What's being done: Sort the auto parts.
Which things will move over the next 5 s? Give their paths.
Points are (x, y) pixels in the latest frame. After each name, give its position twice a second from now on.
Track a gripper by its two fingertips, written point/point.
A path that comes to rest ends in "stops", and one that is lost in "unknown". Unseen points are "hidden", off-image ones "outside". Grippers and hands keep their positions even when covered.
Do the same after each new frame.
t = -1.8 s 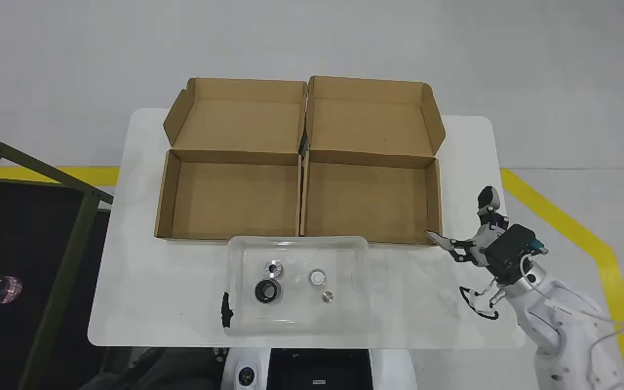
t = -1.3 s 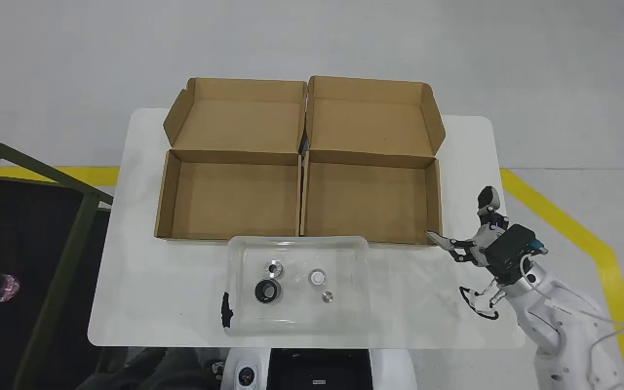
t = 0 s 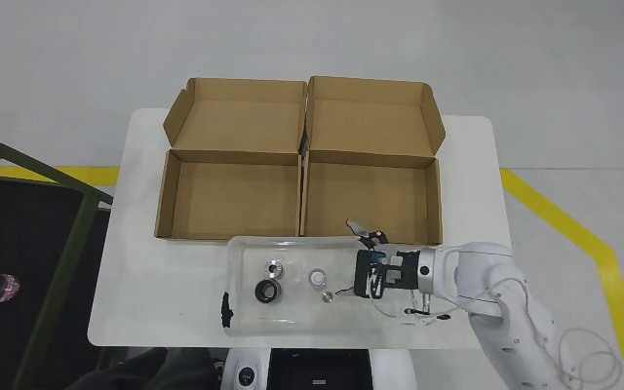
small white bottle: (318, 278) (318, 278) (318, 278) (318, 278) (316, 279) (309, 281) (301, 279) (311, 254) (335, 226) (345, 205) (337, 187)
robot's right gripper: (338, 296)/(346, 224) (325, 320)/(318, 247) (321, 318)/(315, 248) (319, 313)/(314, 247) (311, 288)/(310, 268) (305, 290)/(303, 272) (294, 292)/(292, 270) (304, 267)/(302, 244) (330, 237)/(331, 213) (338, 215)/(341, 192) (330, 196)/(332, 177)

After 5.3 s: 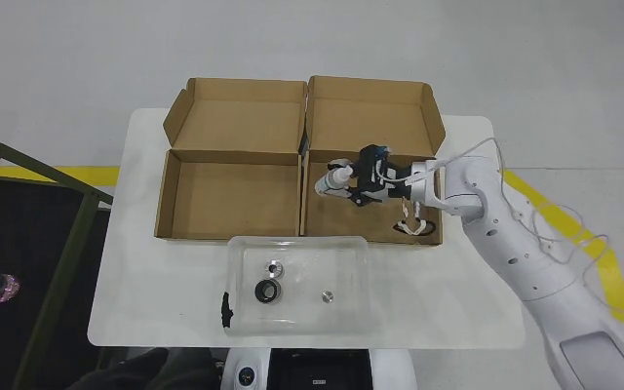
robot's right gripper: (326, 190)/(328, 172) (324, 182)/(328, 166) (321, 178)/(325, 165) (317, 187)/(326, 152) (317, 193)/(323, 149) (326, 246)/(327, 184) (320, 302)/(312, 238) (333, 309)/(326, 252) (331, 313)/(323, 263) (330, 305)/(323, 272) (323, 296)/(321, 291)

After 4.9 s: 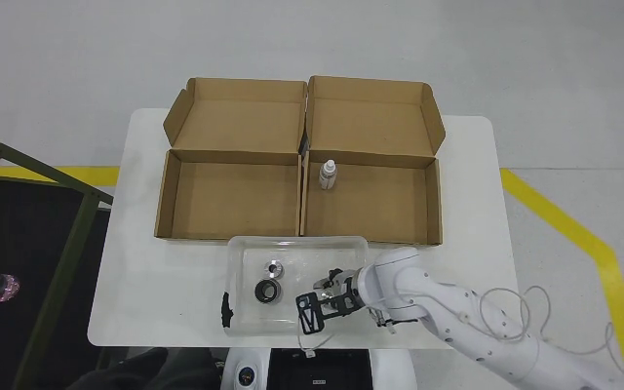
small silver-capped vial: (325, 295) (305, 282) (292, 264) (318, 223) (342, 197) (355, 179) hidden hidden hidden hidden hidden
robot's right gripper: (326, 304)/(321, 283) (305, 290)/(303, 285) (289, 268)/(288, 261) (316, 226)/(317, 218) (340, 199)/(341, 192) (353, 181)/(354, 175) (352, 182)/(353, 177) (351, 188)/(351, 183) (347, 196)/(350, 178) (348, 197)/(352, 173) (330, 230)/(332, 200)

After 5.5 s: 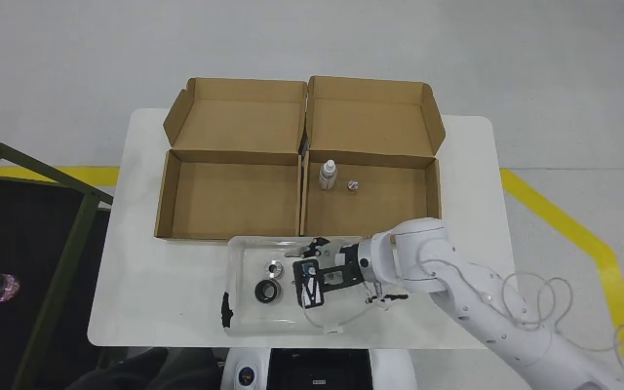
silver metal bushing: (274, 269) (274, 269) (274, 269) (274, 269) (274, 269) (274, 269) (268, 272) (269, 265) (277, 251) (295, 225) (295, 200)
robot's right gripper: (295, 282)/(291, 251) (287, 280)/(282, 252) (282, 279)/(278, 253) (278, 279)/(273, 253) (277, 282)/(273, 255) (274, 283)/(270, 256) (269, 280)/(266, 263) (261, 279)/(258, 259) (273, 262)/(273, 241) (292, 237)/(294, 214) (289, 209)/(292, 187)

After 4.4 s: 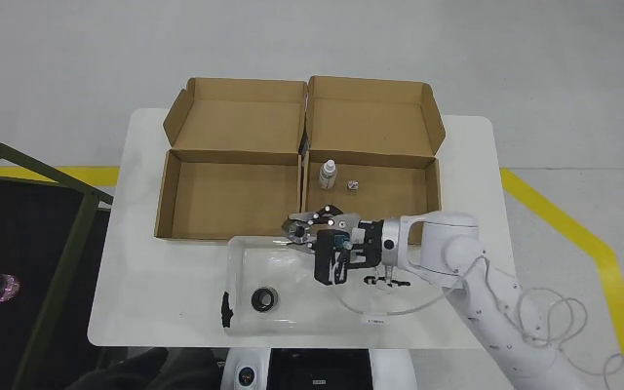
silver metal bushing: (295, 230) (295, 205) (289, 187) hidden hidden (273, 177) stops
robot's right gripper: (289, 242)/(290, 219) (291, 215)/(294, 193) (282, 195)/(285, 175) (274, 188)/(276, 170) (272, 187)/(273, 170) (271, 188)/(272, 172) (271, 192)/(272, 173) (260, 187)/(261, 165) (251, 216)/(249, 187) (262, 252)/(258, 220) (267, 286)/(262, 253)

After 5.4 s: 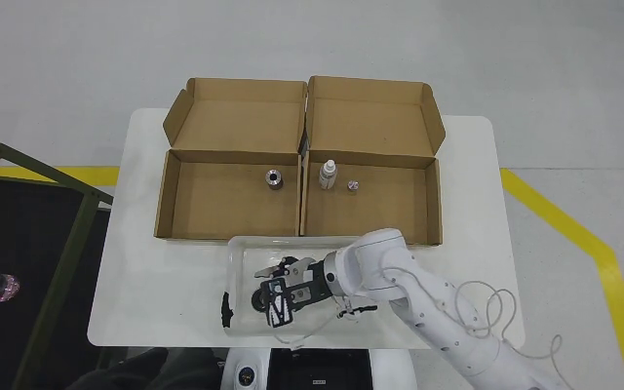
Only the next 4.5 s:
black ring bearing: (264, 299) (264, 299) (262, 299) (259, 298) (259, 290) (262, 278) (265, 259) (268, 235) (271, 212) (267, 193)
robot's right gripper: (268, 306)/(261, 272) (271, 317)/(262, 282) (268, 318)/(258, 278) (259, 313)/(252, 286) (259, 305)/(251, 277) (260, 292)/(253, 263) (263, 281)/(256, 251) (267, 255)/(262, 222) (267, 230)/(265, 196) (262, 210)/(262, 178)

